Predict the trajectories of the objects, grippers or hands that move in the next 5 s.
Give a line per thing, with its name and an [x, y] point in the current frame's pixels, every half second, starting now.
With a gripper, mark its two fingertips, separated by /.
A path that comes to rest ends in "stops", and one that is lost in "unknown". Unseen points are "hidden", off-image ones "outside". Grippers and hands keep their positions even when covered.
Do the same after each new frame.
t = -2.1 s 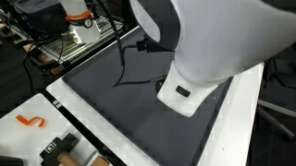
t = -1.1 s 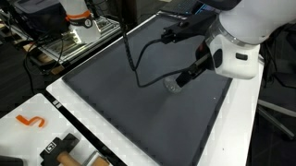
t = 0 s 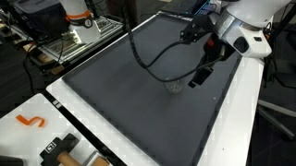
gripper: [191, 86]/[196, 72] [186, 77]/[189, 65] [186, 69]/[186, 59] [186, 63]/[186, 53] [186, 60]/[184, 50] [185, 59]/[183, 49] [181, 60]/[183, 50] [178, 59]/[187, 48] [175, 57]/[192, 50] [172, 58]/[194, 54] [172, 58]/[194, 54]

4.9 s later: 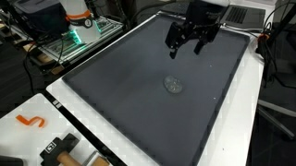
gripper: [172, 58]/[194, 54] [169, 63]/[191, 60] [164, 71]/[186, 71] [164, 75]/[185, 79] [164, 79]/[184, 85] [169, 82]/[178, 85] [173, 83]/[174, 83] [173, 83]/[174, 83] [170, 82]/[175, 83] [163, 76]/[180, 82] [160, 74]/[182, 80]

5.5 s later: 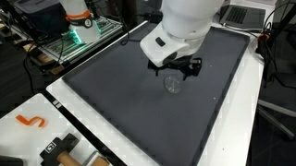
gripper: [157, 75]/[182, 79] [154, 78]/[181, 81] [154, 87]/[183, 89] [156, 91]/[185, 91] [158, 93]/[186, 90] [161, 91]/[189, 86] [169, 86]/[194, 77] [174, 78]/[194, 68] [175, 71]/[189, 62] [179, 65]/[187, 58] [181, 63]/[186, 58]

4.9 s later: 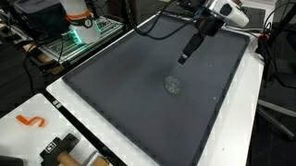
gripper: [181, 63]/[186, 58] [185, 63]/[187, 58] [188, 61]/[188, 56] [189, 62]/[189, 56] [190, 62]/[190, 57] [192, 61]/[193, 56] [190, 61]/[197, 54] [183, 65]/[200, 56] [175, 67]/[198, 60] [172, 69]/[195, 61] [171, 69]/[194, 62]

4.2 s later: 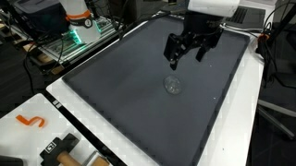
gripper: [173, 69]/[196, 61] [171, 69]/[195, 61] [172, 71]/[193, 61] [171, 82]/[182, 67] [176, 88]/[176, 71] [177, 90]/[170, 73] [176, 90]/[168, 74] [176, 90]/[169, 76] [174, 87]/[172, 82] stops

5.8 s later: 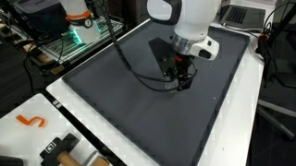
gripper: [179, 90]/[170, 75] [181, 86]/[172, 71] [187, 76]/[180, 61] [192, 66]/[186, 53] [191, 64]/[189, 54] [194, 65]/[192, 57] [195, 67]/[194, 59] [193, 65]/[194, 58] [193, 65]/[195, 58] [188, 69]/[196, 59] [180, 80]/[196, 66]

